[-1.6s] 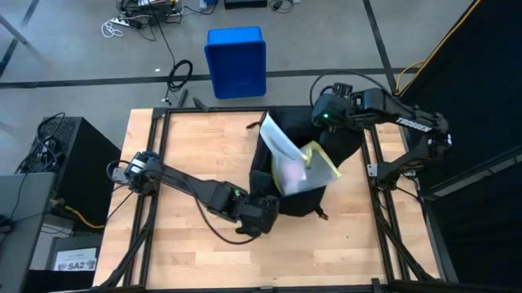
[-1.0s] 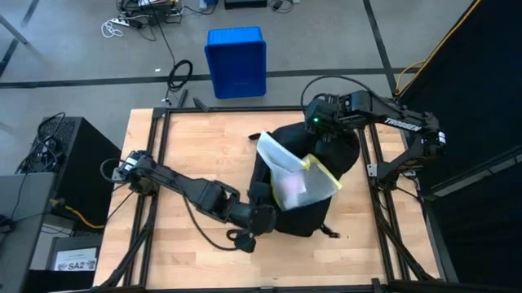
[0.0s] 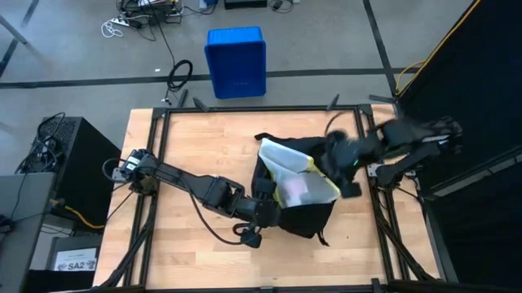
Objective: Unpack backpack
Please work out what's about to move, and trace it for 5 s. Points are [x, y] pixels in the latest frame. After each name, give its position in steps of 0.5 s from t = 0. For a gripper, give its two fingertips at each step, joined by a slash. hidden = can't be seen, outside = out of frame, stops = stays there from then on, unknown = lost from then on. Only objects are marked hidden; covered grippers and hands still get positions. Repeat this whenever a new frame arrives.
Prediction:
black backpack: [299, 184] [294, 183] [290, 182] [287, 187] [286, 190] [287, 189] [288, 179] [286, 168] [283, 167] [284, 171] [287, 169]
translucent pouch with yellow trim: [296, 175] [292, 173] [287, 171] [284, 179] [283, 184] [285, 182] [288, 176] [291, 172] [293, 175] [298, 178] [301, 177]
robot's left gripper: [276, 215]/[276, 215] [279, 213]/[279, 213] [278, 213]/[278, 213] [269, 221]/[269, 221] [267, 232]/[267, 232] [267, 232]/[267, 232] [266, 231]/[266, 231] [272, 221]/[271, 226] [272, 193]/[272, 208] [276, 178]/[277, 187] [283, 163]/[283, 165]
robot's right gripper: [324, 175]/[322, 167] [303, 194]/[303, 194] [305, 180]/[305, 180] [307, 172]/[307, 171] [301, 155]/[300, 141] [296, 155]/[294, 146] [295, 126]/[295, 126] [300, 128]/[300, 128] [299, 133]/[299, 133] [297, 139]/[297, 139] [292, 154]/[292, 154]

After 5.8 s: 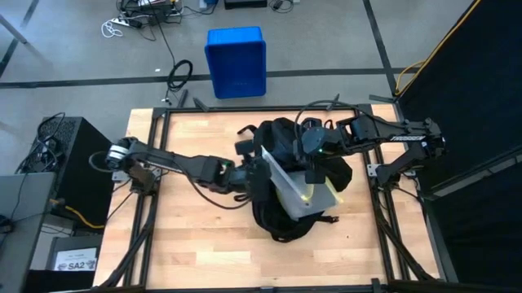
robot's left gripper: [268, 162]/[268, 163] [264, 149]/[264, 151] [276, 165]/[276, 166] [278, 184]/[278, 186] [271, 174]/[271, 175] [262, 169]/[262, 170] [256, 168]/[257, 169] [272, 171]/[272, 173] [272, 159]/[273, 160] [268, 156]/[269, 158] [268, 203]/[268, 208]
robot's right gripper: [296, 155]/[296, 155] [294, 156]/[294, 156] [290, 149]/[290, 149] [281, 152]/[281, 152] [281, 153]/[281, 153] [282, 152]/[282, 152] [282, 151]/[282, 151] [279, 149]/[279, 149] [282, 159]/[282, 159] [293, 175]/[293, 175] [290, 169]/[290, 169]

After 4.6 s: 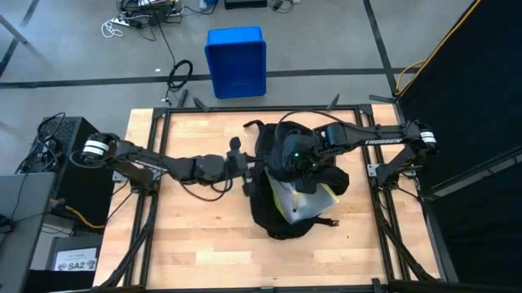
black backpack: [295, 179] [295, 180] [294, 180] [296, 178] [298, 177] [298, 177] [297, 176] [292, 172] [291, 173] [286, 173] [279, 174]
translucent pouch with yellow trim: [300, 194] [300, 194] [300, 193] [301, 191] [302, 190] [300, 190] [297, 189] [290, 184] [290, 186] [287, 188] [282, 188]
robot's left gripper: [268, 159]/[268, 161] [270, 210]/[269, 215] [284, 221]/[282, 229] [282, 214]/[282, 215] [281, 213]/[281, 213] [281, 214]/[281, 214] [287, 222]/[287, 222] stops
robot's right gripper: [293, 174]/[293, 174] [289, 168]/[289, 168] [288, 169]/[288, 169] [302, 170]/[300, 161] [324, 179]/[322, 161] [328, 211]/[328, 210] [314, 200]/[314, 200] [303, 184]/[303, 184] [326, 194]/[326, 194] [331, 192]/[331, 191] [315, 189]/[318, 179]

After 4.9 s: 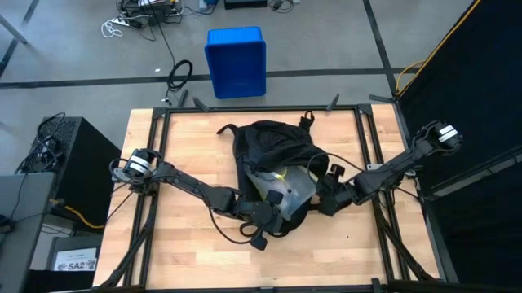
black backpack: [280, 173] [275, 174] [269, 178] [267, 180] [266, 179] [263, 175] [262, 173] [260, 173] [255, 168] [250, 163] [248, 160]
translucent pouch with yellow trim: [283, 188] [280, 189] [276, 194] [273, 196] [270, 197] [267, 193] [265, 192] [263, 191] [258, 185] [251, 178] [248, 175]
robot's left gripper: [286, 226]/[286, 226] [285, 226]/[285, 226] [281, 225]/[281, 225] [278, 224]/[278, 224] [270, 222]/[270, 222] [261, 215]/[261, 216] [275, 210]/[273, 223] [296, 210]/[295, 222] [281, 190]/[283, 200] [271, 193]/[272, 199] [260, 191]/[262, 196]
robot's right gripper: [316, 192]/[319, 183] [309, 188]/[311, 177] [299, 196]/[300, 190] [301, 197]/[302, 189] [297, 207]/[297, 198] [296, 205]/[296, 197] [295, 202]/[296, 193] [292, 198]/[293, 190] [293, 199]/[293, 190] [293, 198]/[294, 190] [283, 200]/[282, 192]

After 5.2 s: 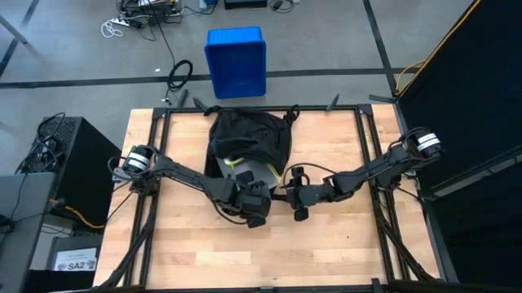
black backpack: [248, 160] [247, 161] [247, 161] [245, 167] [236, 177] [228, 180] [227, 179] [227, 179] [227, 179] [228, 181] [227, 188]
translucent pouch with yellow trim: [248, 175] [246, 176] [246, 175] [247, 184] [239, 195] [232, 197] [231, 195] [231, 196] [231, 196] [231, 199] [231, 207]
robot's left gripper: [260, 195]/[261, 200] [260, 200]/[262, 209] [261, 200]/[262, 206] [272, 216]/[272, 216] [274, 228]/[274, 228] [260, 227]/[260, 228] [238, 224]/[238, 228] [223, 207]/[226, 220] [236, 217]/[237, 230] [241, 226]/[241, 232] [245, 244]/[245, 244]
robot's right gripper: [280, 197]/[280, 189] [273, 190]/[273, 183] [274, 186]/[273, 179] [277, 192]/[275, 185] [272, 206]/[269, 199] [262, 198]/[261, 192] [262, 198]/[260, 191] [262, 199]/[260, 192] [261, 199]/[260, 192] [261, 202]/[259, 194] [259, 217]/[256, 209]

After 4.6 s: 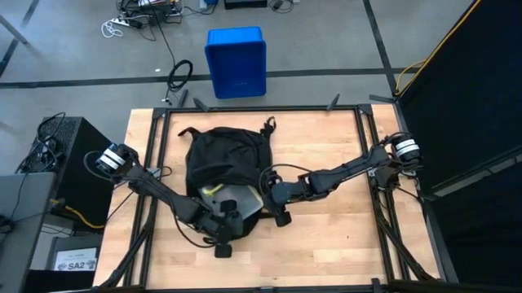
black backpack: [228, 181] [226, 189] [222, 193] [224, 194] [223, 198] [212, 202] [213, 201] [225, 196] [230, 195] stops
translucent pouch with yellow trim: [232, 200] [230, 209] [227, 212] [226, 213] [227, 216] [225, 215] [227, 214] [233, 213] [237, 210] [239, 210] [241, 210]
robot's left gripper: [242, 232]/[241, 234] [245, 244]/[245, 244] [244, 245]/[244, 245] [244, 244]/[244, 244] [246, 249]/[246, 249] [245, 248]/[245, 248] [245, 248]/[245, 248] [243, 248]/[243, 248] [248, 243]/[248, 244] [251, 237]/[250, 244] [257, 219]/[257, 225]
robot's right gripper: [260, 205]/[258, 198] [260, 217]/[257, 210] [253, 213]/[250, 205] [250, 222]/[247, 215] [250, 219]/[248, 212] [248, 213]/[246, 206] [256, 203]/[256, 203] [273, 202]/[273, 202] [277, 205]/[277, 205] [282, 201]/[281, 198] [280, 211]/[279, 201]

